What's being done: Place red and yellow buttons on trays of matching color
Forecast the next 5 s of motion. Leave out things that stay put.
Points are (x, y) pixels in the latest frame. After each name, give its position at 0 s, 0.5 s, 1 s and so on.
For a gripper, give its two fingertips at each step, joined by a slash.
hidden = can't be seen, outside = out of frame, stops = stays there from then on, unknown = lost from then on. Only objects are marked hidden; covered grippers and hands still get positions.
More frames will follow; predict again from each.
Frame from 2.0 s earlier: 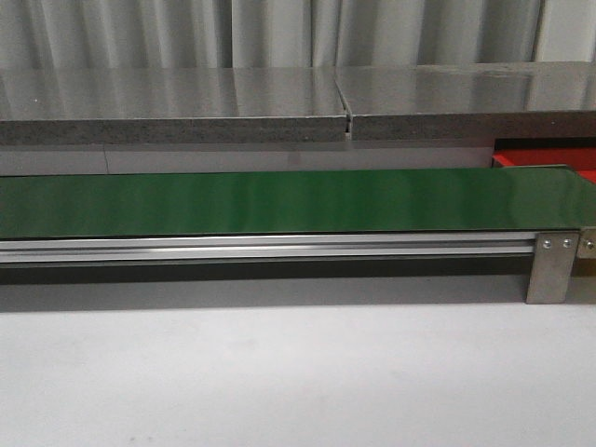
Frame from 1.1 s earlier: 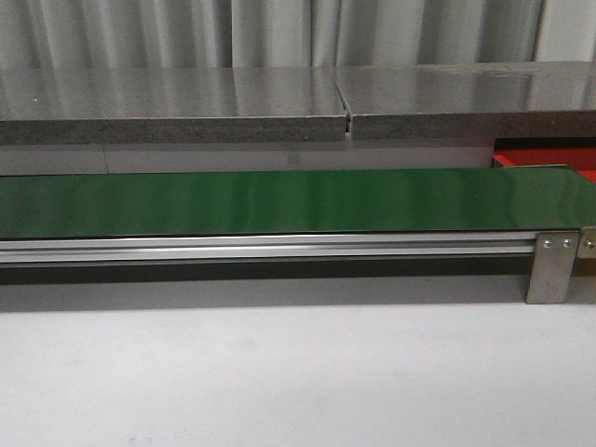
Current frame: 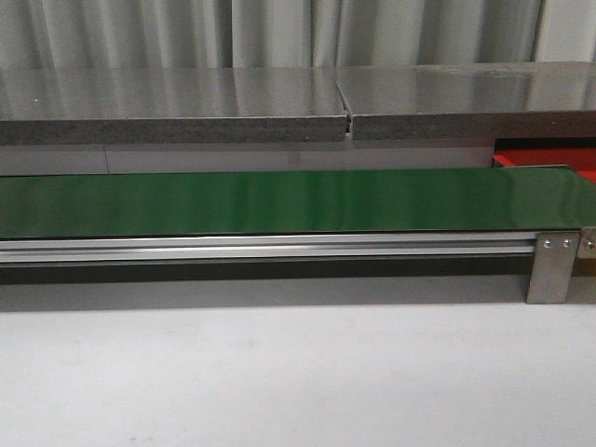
yellow push button: hidden hidden hidden (8, 174) (34, 173) (64, 172) (96, 172) (128, 171) (158, 171) (189, 170) (220, 170)

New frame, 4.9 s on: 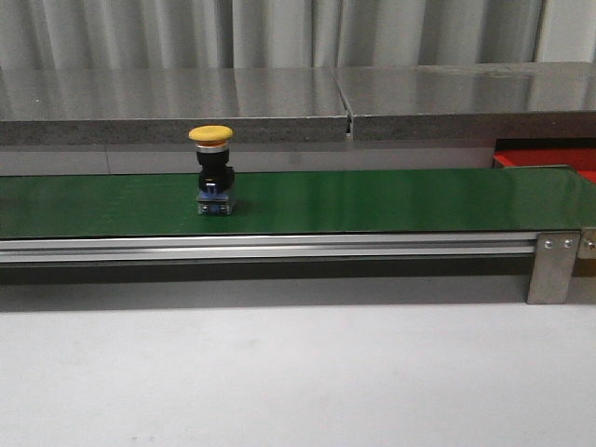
yellow push button: (214, 170) (244, 170) (275, 169) (306, 168) (336, 167) (364, 166) (393, 150) (481, 121) hidden hidden hidden
red push button: hidden (1, 170) (20, 168) (48, 167) (77, 166) (106, 166) (137, 165) (168, 165) (198, 164) (228, 164) (258, 164)
robot's right gripper: outside outside outside outside (433, 64)/(497, 54) (354, 139)/(404, 130) (359, 152)/(385, 146) (461, 105)/(492, 104) outside outside outside

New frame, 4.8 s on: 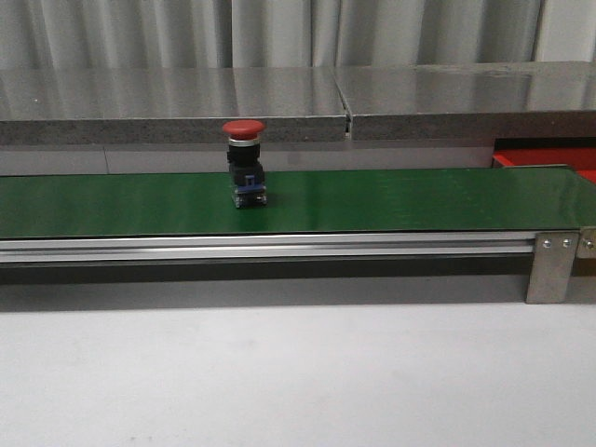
red push button: (246, 164) (276, 163) (308, 162) (339, 162) (371, 161) (407, 150) (495, 108) (594, 104) (593, 132) (588, 157) (583, 170)
robot's right gripper: outside outside (561, 101)/outside (423, 122)/(475, 116) (363, 143)/(410, 133) (373, 141)/(398, 136) (482, 86)/(511, 84) outside outside (567, 146)/outside (575, 106)/outside

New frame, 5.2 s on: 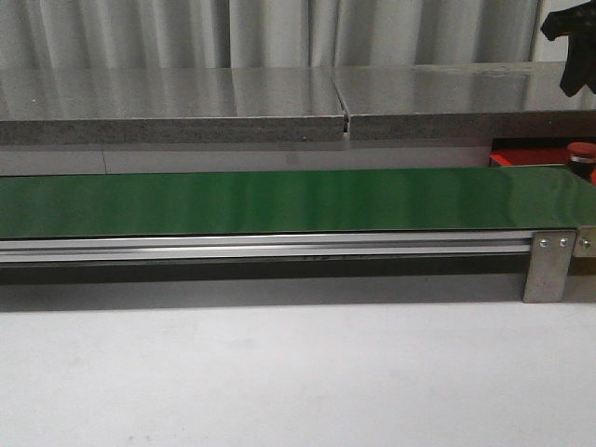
robot's right gripper: (576, 87)/outside outside outside outside stops

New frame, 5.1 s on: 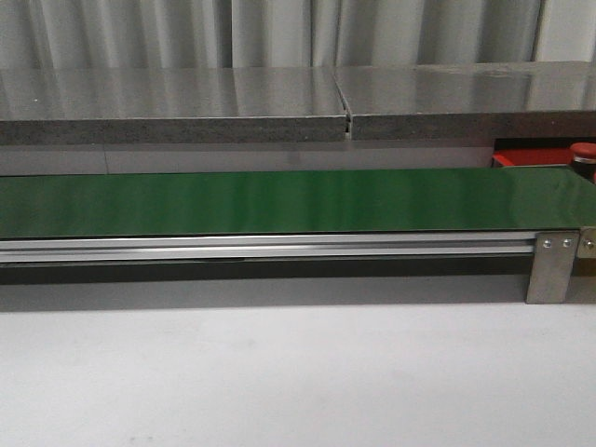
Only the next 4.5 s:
red push button with yellow tab: hidden hidden hidden hidden hidden hidden hidden hidden (4, 182) (24, 181)

